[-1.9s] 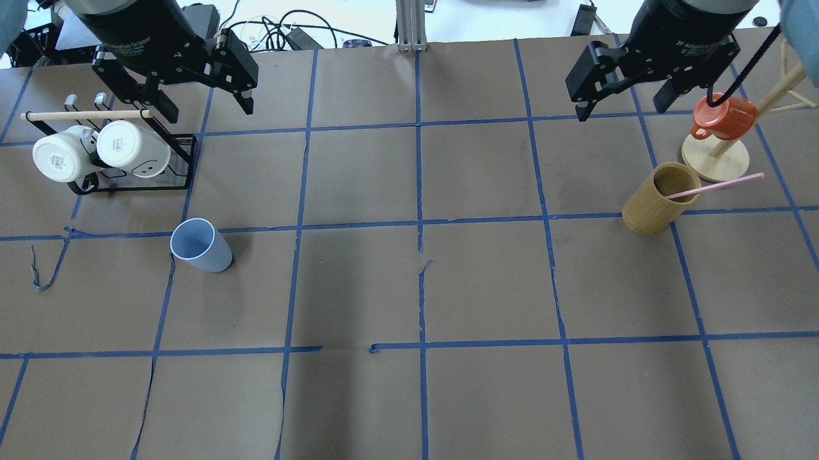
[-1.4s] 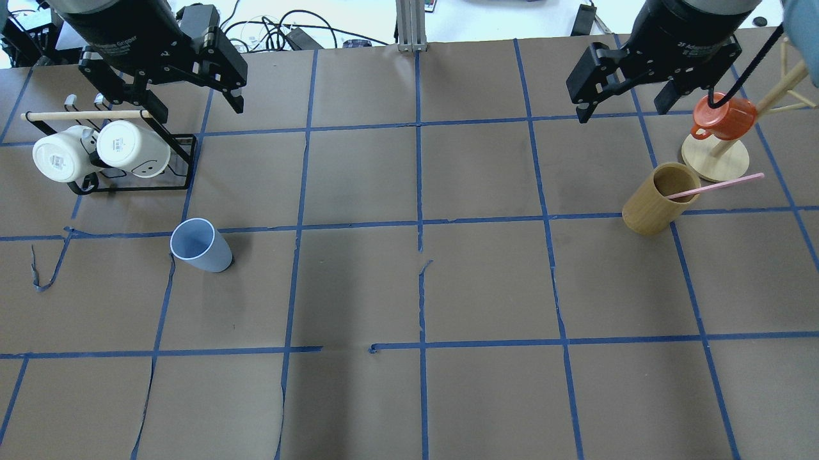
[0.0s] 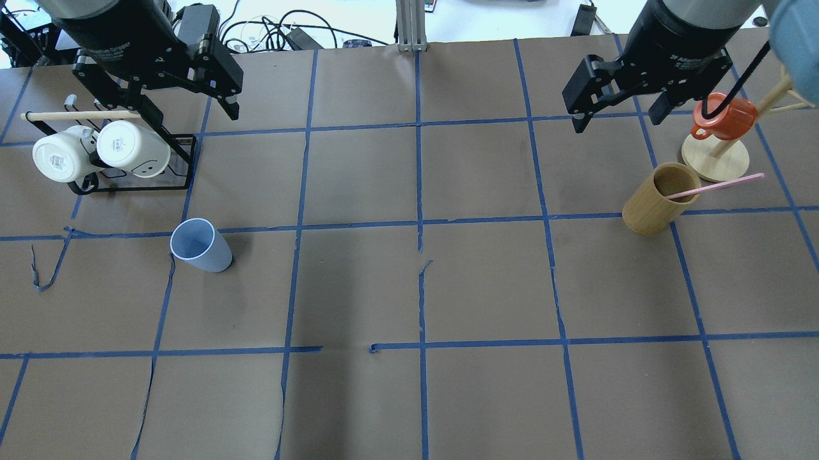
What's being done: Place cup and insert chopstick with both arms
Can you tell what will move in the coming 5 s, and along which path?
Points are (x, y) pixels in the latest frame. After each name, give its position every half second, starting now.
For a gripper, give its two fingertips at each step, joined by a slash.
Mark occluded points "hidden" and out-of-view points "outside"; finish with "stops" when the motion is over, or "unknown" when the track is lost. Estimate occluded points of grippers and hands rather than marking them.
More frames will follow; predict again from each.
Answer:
light blue cup: (201, 245) (201, 245) (201, 245) (201, 245) (202, 244) (203, 243) (245, 250) (338, 267) (398, 280) (416, 287) (420, 287)
robot's left gripper: (162, 121)/(233, 113) (172, 129)/(240, 122) (178, 174)/(237, 172) (182, 219)/(232, 222) (192, 238)/(235, 240) (216, 244)/(221, 245) (238, 234)/(241, 234) (355, 249)/(357, 249) (425, 287)/(427, 287) (434, 288)/(437, 288) (418, 269)/(455, 268)
robot's right gripper: (579, 125)/(650, 119) (578, 127)/(647, 121) (577, 127)/(647, 120) (583, 130)/(651, 120) (646, 140)/(703, 116) (732, 179)/(768, 147) (740, 187)/(758, 145) (742, 190)/(756, 151) (740, 190)/(750, 162) (742, 188)/(748, 171) (753, 182)/(755, 178)

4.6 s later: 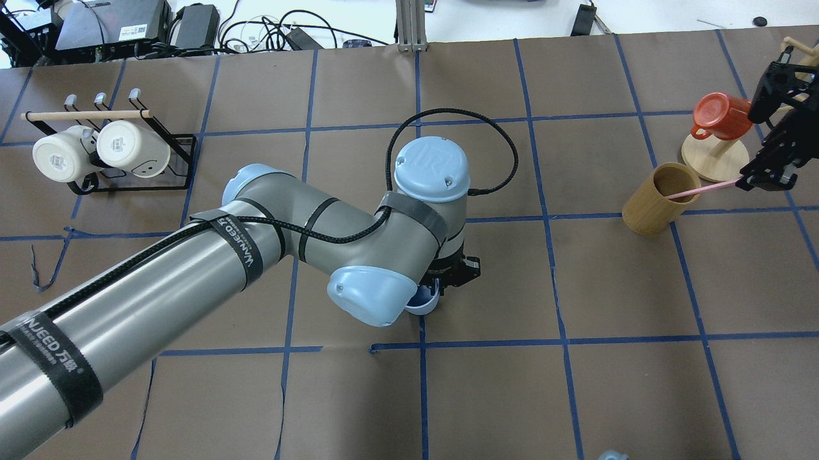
pink chopstick: (704, 189) (706, 186) (715, 170) (723, 153) (660, 175) (532, 225) (474, 255) (418, 265) (415, 278) (420, 290) (421, 295)
robot's left gripper: (433, 288)/(439, 288) (411, 257)/(457, 256) (324, 165)/(385, 162) (205, 116)/(272, 107) (181, 121)/(249, 110) (182, 127)/(250, 116) stops
robot's right gripper: (742, 187)/(747, 172) (757, 181)/(758, 177) (771, 169)/(773, 165) (784, 138)/(787, 135) (703, 161)/(710, 159) (546, 222)/(553, 222) (470, 261)/(477, 262) (415, 269)/(421, 270) (411, 285)/(417, 286) (418, 300)/(424, 300) (420, 307)/(426, 307)

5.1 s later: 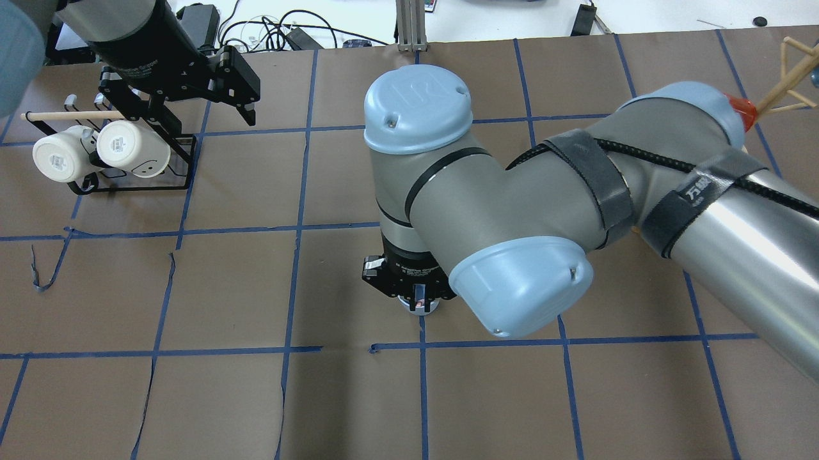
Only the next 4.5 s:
robot's right gripper: (417, 304)/(425, 305) (404, 294)/(431, 295) (407, 235)/(457, 230) (442, 155)/(507, 148) (536, 93)/(605, 86) (595, 88)/(669, 82) (601, 96)/(675, 89) (599, 117)/(668, 107) (614, 121)/(688, 107) (590, 123)/(661, 111)

